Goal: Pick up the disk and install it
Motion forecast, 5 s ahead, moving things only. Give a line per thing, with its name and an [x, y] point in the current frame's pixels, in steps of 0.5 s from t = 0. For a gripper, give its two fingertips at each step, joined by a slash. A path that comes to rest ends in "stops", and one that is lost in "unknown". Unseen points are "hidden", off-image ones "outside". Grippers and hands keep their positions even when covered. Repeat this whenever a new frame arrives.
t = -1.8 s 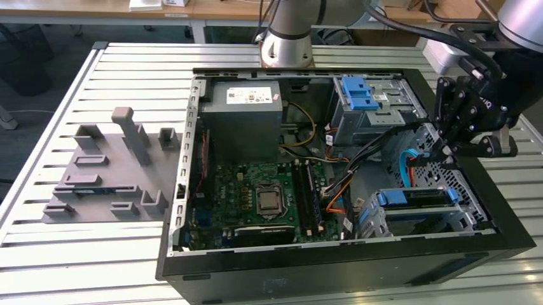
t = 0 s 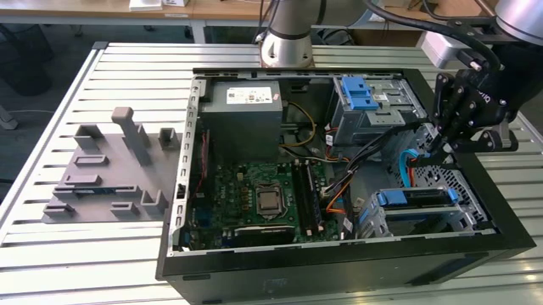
black power connector with red wires: [417, 161] [417, 161] [417, 161] [417, 162] [417, 162] [417, 161] [417, 161] [418, 162] [420, 164] [425, 168] [428, 171]
gripper: [436, 152]/[439, 156] [435, 152]/[440, 160] [434, 153]/[439, 161] [433, 154]/[438, 163] [433, 157]/[438, 165] [435, 159]/[437, 163] [434, 160]/[436, 163] [435, 164]/[437, 167] [436, 169]/[438, 173] [436, 173]/[438, 177] [436, 176]/[438, 180]

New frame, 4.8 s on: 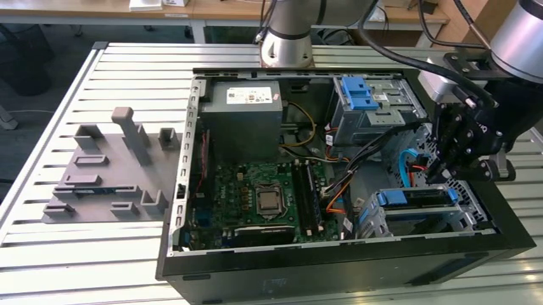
gripper: [436, 176]/[438, 180] [436, 176]/[438, 180] [436, 177]/[438, 181] [435, 179]/[437, 183] [435, 182]/[437, 186] [435, 183]/[438, 187] stops

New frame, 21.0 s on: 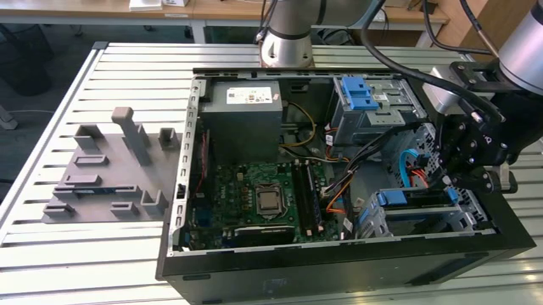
black power connector with red wires: [431, 180] [431, 180] [431, 180] [430, 179] [429, 177] [425, 174] [421, 172] [419, 169] [417, 168] stops
gripper: [438, 184]/[438, 184] [438, 184]/[438, 184] [438, 184]/[438, 184] [435, 184]/[435, 184] [437, 181]/[437, 182] [430, 181]/[430, 182] [429, 179]/[429, 179] [432, 173]/[432, 173] [434, 166]/[434, 166] [433, 162]/[433, 162] [432, 159]/[432, 159]

